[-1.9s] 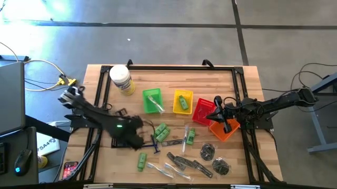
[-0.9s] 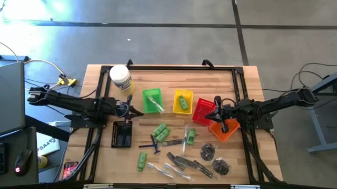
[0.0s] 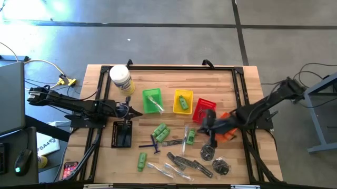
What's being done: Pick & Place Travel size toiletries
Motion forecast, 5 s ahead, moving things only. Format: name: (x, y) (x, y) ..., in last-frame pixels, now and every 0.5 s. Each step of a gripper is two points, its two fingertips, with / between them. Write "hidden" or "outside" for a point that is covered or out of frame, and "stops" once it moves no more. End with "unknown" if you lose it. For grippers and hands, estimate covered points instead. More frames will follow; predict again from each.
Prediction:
wrapped black comb: (185, 162) (185, 162) (185, 162) (185, 162) (184, 161) (185, 151) (197, 127) (208, 111) (207, 111) (205, 113) (203, 113)
robot's right gripper: (196, 133)/(196, 133) (189, 162)/(189, 153) (189, 169)/(190, 159) (189, 166)/(190, 159) (189, 164)/(189, 160) (187, 158)/(188, 153) (204, 127)/(207, 124) (213, 115)/(216, 112) (210, 113)/(213, 110) (207, 116)/(211, 111) (205, 116)/(211, 108)

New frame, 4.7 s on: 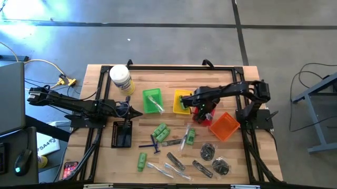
robot's left gripper: (143, 114)/(143, 114) (143, 114)/(143, 114) (143, 113)/(143, 113) (143, 112)/(143, 112) (143, 111)/(143, 111) (144, 111)/(144, 111) (149, 120)/(149, 120) (178, 133)/(178, 136) (198, 151)/(193, 157) (205, 154)/(200, 161) (207, 155)/(202, 161)
robot's right gripper: (206, 118)/(210, 111) (200, 108)/(206, 101) (210, 109)/(211, 106) (208, 120)/(208, 119) (206, 122)/(206, 122) (203, 124)/(203, 124) (204, 128)/(204, 127) stops

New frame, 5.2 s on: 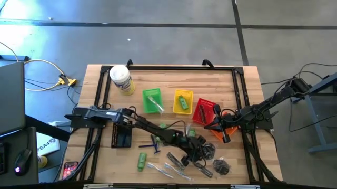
wrapped round black shower cap: (208, 151) (204, 150) (190, 148) (184, 138) (183, 125) (186, 114) (186, 113) (185, 113) (184, 113) (191, 111) (206, 114)
robot's left gripper: (207, 155)/(203, 160) (204, 156)/(204, 156) (189, 151)/(189, 151) (175, 138)/(175, 138) (182, 118)/(182, 118) (185, 113)/(185, 113) (184, 113)/(184, 113) (171, 118)/(169, 124) (141, 113)/(140, 117) (133, 106)/(133, 106) (134, 106)/(134, 106)
robot's right gripper: (204, 128)/(204, 128) (204, 128)/(204, 128) (203, 125)/(203, 124) (203, 120)/(203, 119) (199, 125)/(199, 113) (185, 121)/(187, 106) (183, 114)/(184, 111) (183, 113)/(184, 112) (183, 114)/(184, 112) (188, 112)/(189, 110) (209, 113)/(210, 111)

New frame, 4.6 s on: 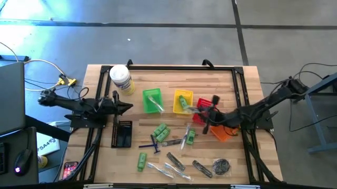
wrapped round black shower cap: (193, 110) (210, 114) (221, 123) hidden hidden hidden hidden hidden hidden (224, 129) (224, 129)
robot's right gripper: (194, 110)/(194, 109) (213, 116)/(213, 114) (225, 123)/(225, 122) (224, 124)/(225, 122) (226, 125)/(227, 118) (222, 129)/(223, 121) (223, 116)/(224, 115) (227, 118)/(227, 118) (219, 117)/(219, 117) (202, 139)/(202, 139) (194, 134)/(194, 134)

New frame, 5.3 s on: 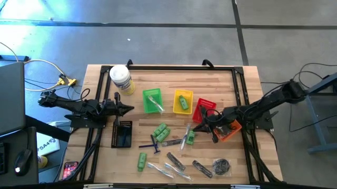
small green bottle: (163, 135) (163, 135) (163, 135) hidden hidden hidden hidden hidden (139, 107) (162, 100) (180, 96)
robot's left gripper: (134, 109)/(134, 109) (140, 113)/(140, 113) (161, 128)/(162, 132) (165, 130)/(167, 136) (163, 132)/(165, 137) (164, 133)/(165, 137) (165, 124)/(165, 127) (141, 109)/(142, 112) (143, 107)/(143, 110) (165, 94)/(166, 96) (184, 95)/(186, 97)

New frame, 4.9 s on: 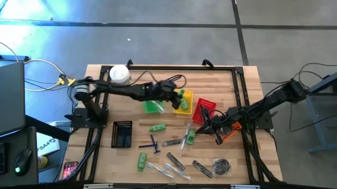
small green bottle: (180, 95) (180, 100) (181, 104) (182, 108) stops
robot's left gripper: (181, 94)/(183, 96) (187, 98)/(188, 99) (186, 97)/(191, 101) (170, 97)/(173, 105) (148, 112)/(148, 112) (146, 114)/(146, 114) stops
robot's right gripper: (196, 133)/(196, 133) (196, 134)/(196, 134) (196, 134)/(196, 134) (197, 135)/(197, 135) (195, 133)/(195, 133) (193, 124)/(193, 124) (183, 126)/(183, 125) (180, 138)/(180, 135) (183, 140)/(183, 138) (189, 139)/(189, 138) (186, 141)/(187, 138)

